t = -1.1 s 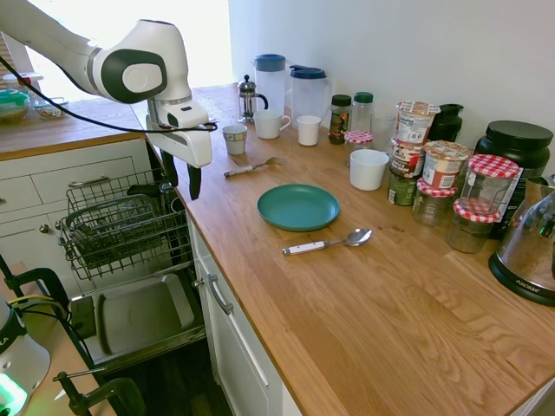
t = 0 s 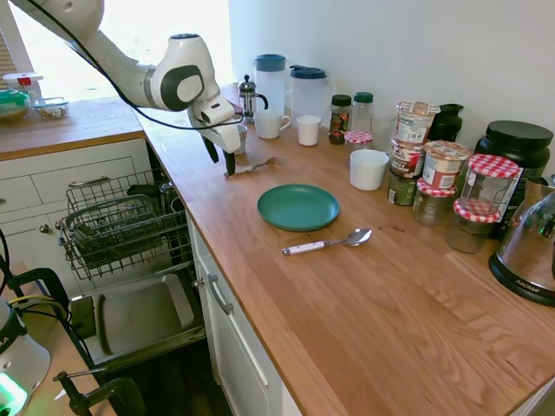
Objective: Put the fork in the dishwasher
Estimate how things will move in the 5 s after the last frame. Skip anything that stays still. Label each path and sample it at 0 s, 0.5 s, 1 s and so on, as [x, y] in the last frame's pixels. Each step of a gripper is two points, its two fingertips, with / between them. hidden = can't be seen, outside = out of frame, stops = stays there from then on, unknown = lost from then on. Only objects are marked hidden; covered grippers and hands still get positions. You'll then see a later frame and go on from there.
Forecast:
fork with white handle: [254, 167] [254, 167] [254, 167] [254, 167] [256, 166] [245, 159] [201, 150] [168, 158] [143, 173] [119, 188] [105, 201]
gripper: [232, 172]/[218, 161] [244, 175]/[230, 164] [247, 176]/[234, 166] [246, 174]/[237, 167] [239, 171]/[238, 169] [239, 149]/[238, 148] [199, 136]/[198, 135] [148, 138]/[146, 137] [106, 145]/[104, 144] [97, 170]/[95, 169] [104, 186]/[103, 185]

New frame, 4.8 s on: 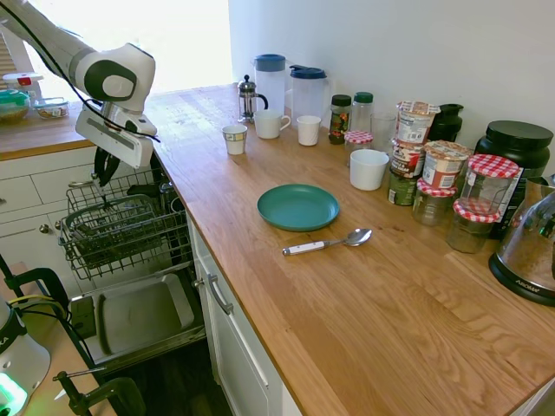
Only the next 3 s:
fork with white handle: [104, 198] [107, 206] [114, 213] [119, 221] [123, 227] [123, 230] [122, 233]
gripper: [102, 182]/[101, 181] [107, 192]/[106, 190] [114, 197]/[112, 196] [123, 207]/[122, 206] [124, 212]/[122, 211] [123, 212]/[121, 210] [125, 211]/[115, 203]

